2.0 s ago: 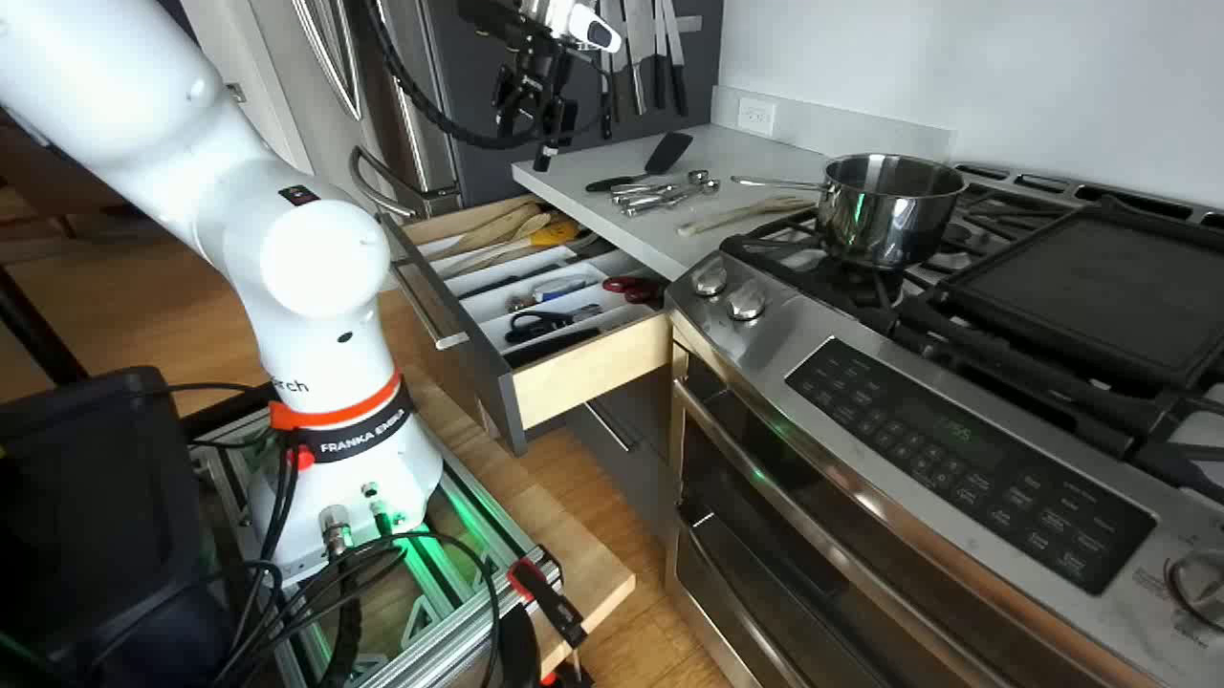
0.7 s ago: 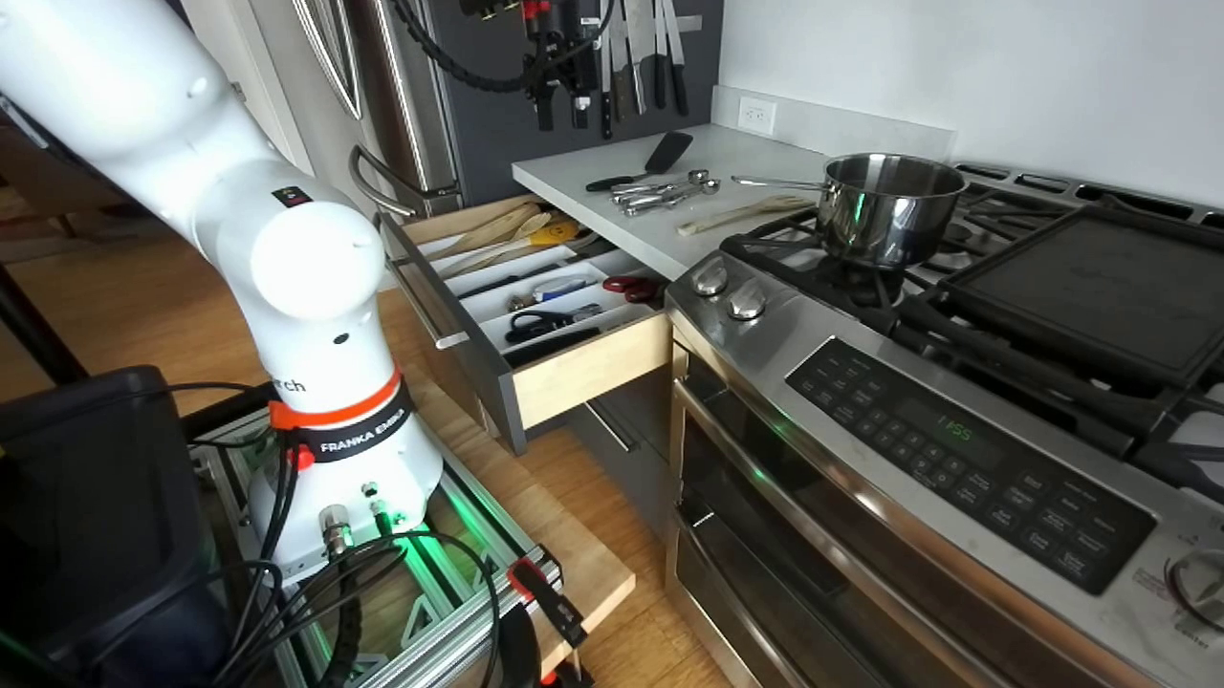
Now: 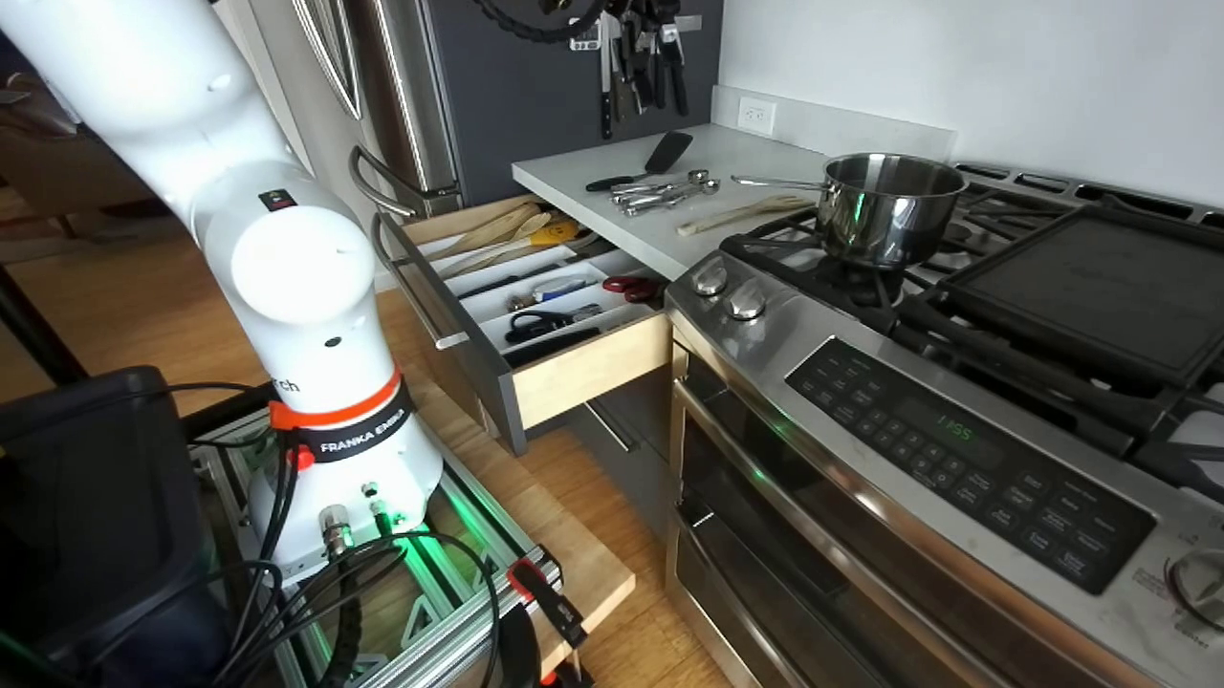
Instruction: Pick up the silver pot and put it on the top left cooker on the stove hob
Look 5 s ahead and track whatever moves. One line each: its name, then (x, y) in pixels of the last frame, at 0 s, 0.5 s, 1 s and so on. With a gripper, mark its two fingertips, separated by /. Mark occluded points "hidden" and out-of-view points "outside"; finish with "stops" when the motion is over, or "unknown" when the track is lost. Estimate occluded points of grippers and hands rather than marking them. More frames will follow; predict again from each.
gripper: (678, 65)/(654, 104) (715, 66)/(697, 126) (736, 101)/(714, 163) (737, 97)/(715, 159) (748, 107)/(725, 170) (774, 127)/(746, 187) (796, 136)/(766, 196) (811, 148)/(787, 201) (805, 162)/(789, 210) (783, 162)/(776, 199) (777, 164)/(774, 189)

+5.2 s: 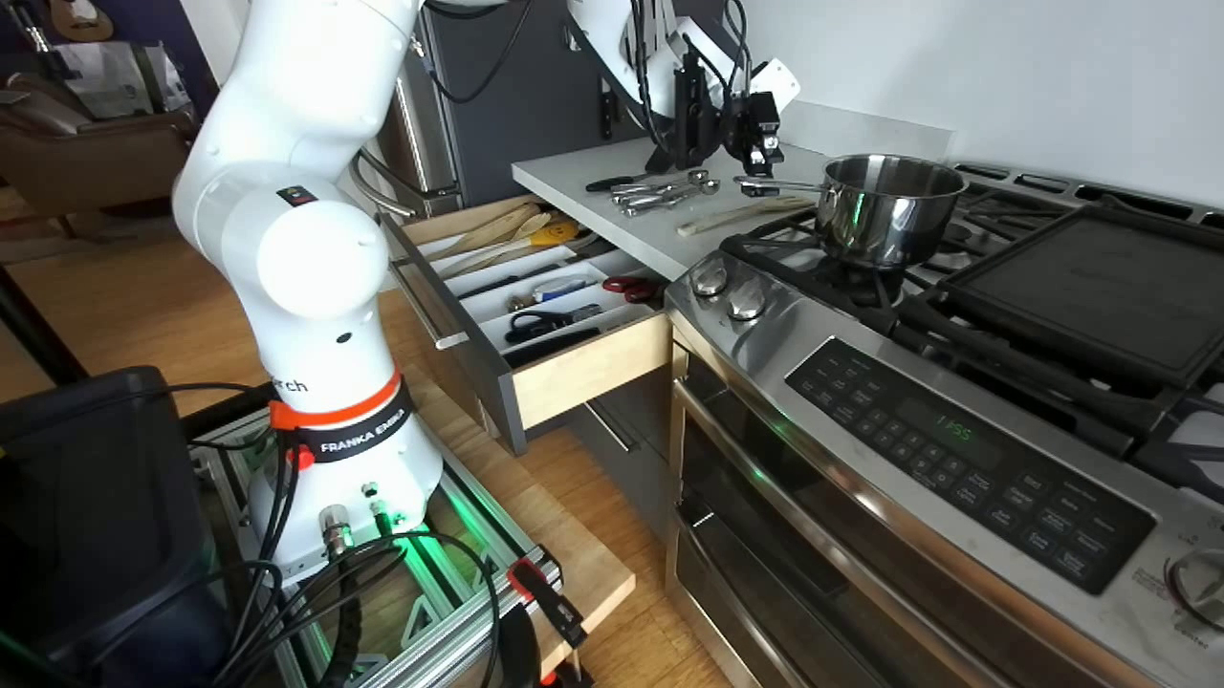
silver pot: (884, 206) (886, 208) (892, 208) (897, 207) (896, 193) (894, 179) (898, 156) (912, 118) (915, 102) (925, 109) (946, 114)
gripper: (778, 160)/(774, 190) (789, 152)/(779, 191) (811, 150)/(793, 192) (820, 168)/(809, 189) (823, 168)/(821, 173) (823, 165)/(822, 170) (821, 155)/(820, 159) (824, 105)/(823, 110) (824, 93)/(823, 97) (828, 102)/(827, 107) (858, 83)/(857, 89)

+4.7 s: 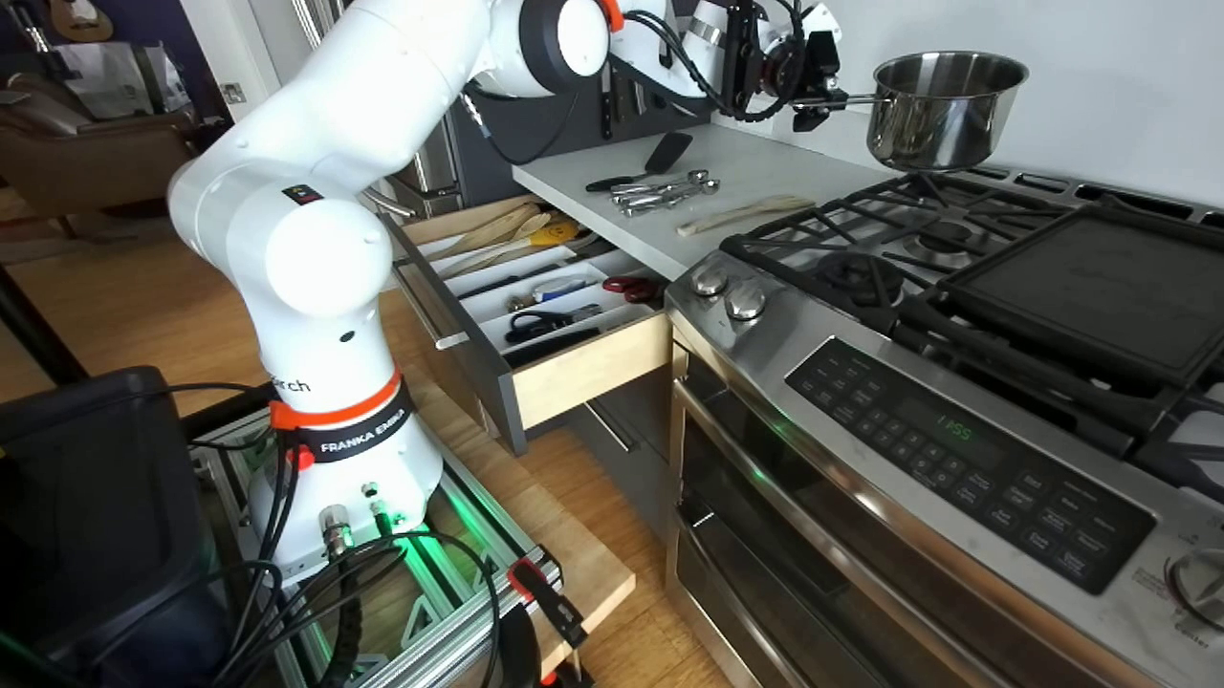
silver pot: (935, 111) (955, 116) (951, 144) (945, 153) (943, 157) (953, 155) (971, 153) (973, 161) (968, 170) stops
gripper: (842, 97)/(840, 102) (866, 85)/(864, 90) (874, 119)/(872, 124) (871, 130)/(870, 135) (881, 138)/(880, 142) (898, 137)/(896, 142) (920, 132)/(918, 137) (928, 140)/(926, 144) (925, 149)/(923, 154) (931, 133)/(920, 160) (928, 110)/(903, 172)

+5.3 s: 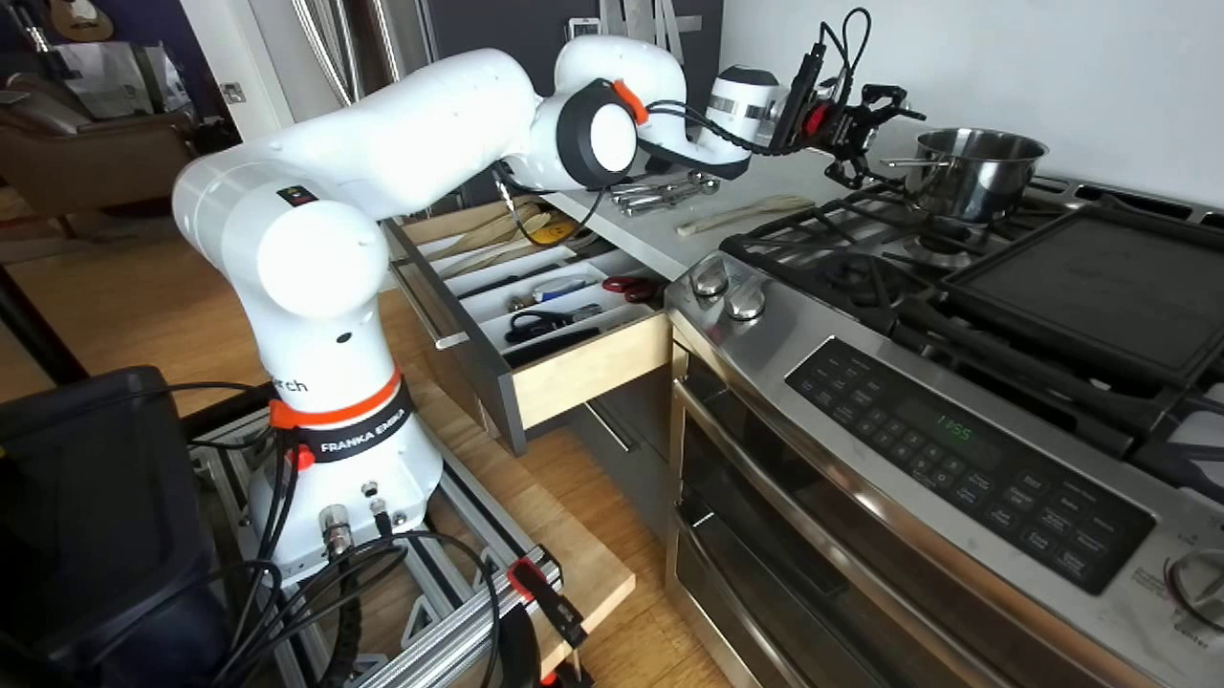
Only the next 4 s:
gripper: (923, 116)/(893, 176) (891, 104)/(862, 156) (878, 91)/(850, 139) (870, 84)/(848, 128) (868, 94)/(837, 145) (820, 135)/(784, 188) (747, 161)/(713, 206) (693, 132)/(651, 170) unknown

